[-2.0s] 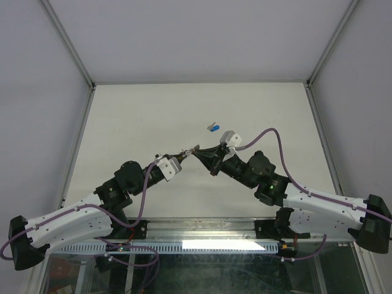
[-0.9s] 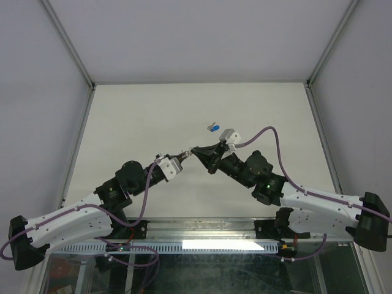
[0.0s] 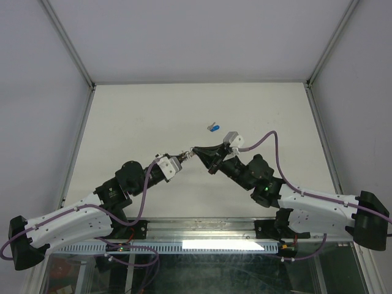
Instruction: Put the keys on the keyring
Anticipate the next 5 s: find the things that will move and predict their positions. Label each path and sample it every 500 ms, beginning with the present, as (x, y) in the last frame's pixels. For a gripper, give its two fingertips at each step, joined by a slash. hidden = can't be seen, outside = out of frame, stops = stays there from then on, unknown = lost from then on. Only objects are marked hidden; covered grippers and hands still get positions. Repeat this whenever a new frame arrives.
metal keyring with yellow tag: (187, 154) (189, 156) (189, 156) (189, 156) (189, 157) (188, 158) (187, 156) (187, 157) (191, 162) stops
robot's left gripper: (186, 155)/(186, 156) (186, 156)/(186, 157) (185, 158)/(185, 159) (184, 157)/(185, 158) (184, 157)/(184, 158) (183, 159)/(184, 160) (182, 156)/(183, 157) (183, 158)/(183, 159) (186, 164)/(186, 165) stops
robot's right gripper: (194, 147)/(194, 147) (195, 154)/(195, 154) (194, 157)/(194, 157) (194, 156)/(194, 156) (194, 158)/(194, 158) (193, 161)/(193, 160) (195, 169)/(197, 166) (200, 158)/(203, 154) (200, 176)/(200, 169) (198, 172)/(199, 165) (198, 170)/(199, 163)

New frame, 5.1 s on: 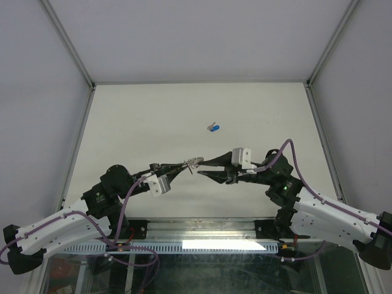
metal keyring with yellow tag: (192, 162) (193, 162) (193, 162) (193, 162) (192, 161) (190, 158) (188, 151) (188, 149) (188, 154) (189, 160) (189, 162)
robot's left gripper: (187, 164)/(187, 166) (187, 164)/(188, 165) (188, 164)/(188, 166) (188, 165)/(189, 166) (188, 164)/(188, 165) (184, 158)/(185, 159) (183, 152)/(184, 153) (183, 151)/(184, 152) (183, 155)/(184, 156) (184, 161)/(184, 162) (185, 162)/(185, 163)
robot's right gripper: (197, 170)/(198, 163) (196, 170)/(197, 165) (196, 170)/(197, 166) (196, 167)/(196, 164) (195, 168)/(196, 164) (197, 167)/(199, 161) (191, 165)/(192, 159) (188, 157)/(189, 150) (195, 159)/(196, 152) (192, 166)/(194, 151) (192, 171)/(191, 158)

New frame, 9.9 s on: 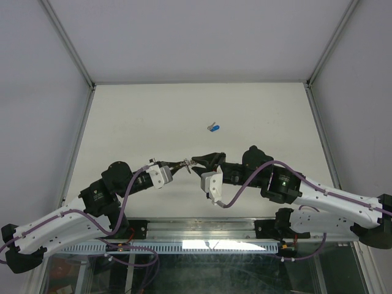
robot's right gripper: (191, 167)/(191, 159) (191, 166)/(191, 160) (192, 164)/(192, 158) (192, 163)/(192, 157) (192, 162)/(193, 156) (192, 159)/(193, 153) (191, 159)/(193, 151) (198, 169)/(200, 155) (199, 166)/(201, 155) (193, 175)/(194, 164) (192, 171)/(194, 162)

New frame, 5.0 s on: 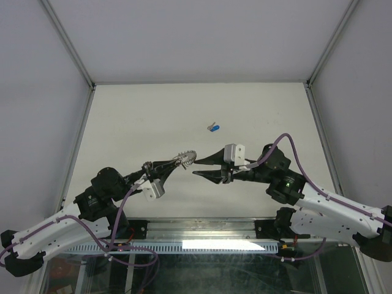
robot's right gripper: (192, 171)/(193, 162) (192, 170)/(193, 162) (191, 169)/(192, 161) (191, 166)/(191, 163) (190, 167)/(191, 165) (189, 167)/(190, 165) (187, 166)/(188, 163) (188, 163)/(188, 162) (188, 159)/(188, 159) (188, 152)/(188, 152) (182, 148)/(182, 148)

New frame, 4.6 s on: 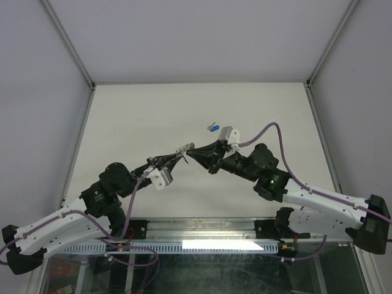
metal keyring with yellow tag: (184, 150) (183, 157) (184, 164) (190, 170) (189, 180) (191, 180) (189, 178) (189, 179) (192, 181) (194, 181) (190, 176)
robot's left gripper: (181, 154)/(182, 156) (181, 159)/(184, 166) (176, 166)/(178, 175) (178, 167)/(179, 175) (186, 165)/(187, 172) (189, 167)/(190, 174) stops
robot's right gripper: (187, 150)/(187, 150) (182, 149)/(182, 149) (193, 155)/(193, 155) (193, 161)/(193, 161) (193, 169)/(193, 169) (191, 171)/(191, 171) (190, 171)/(190, 171) (190, 172)/(190, 172) (190, 175)/(190, 173) (190, 175)/(190, 175) (191, 171)/(191, 169)

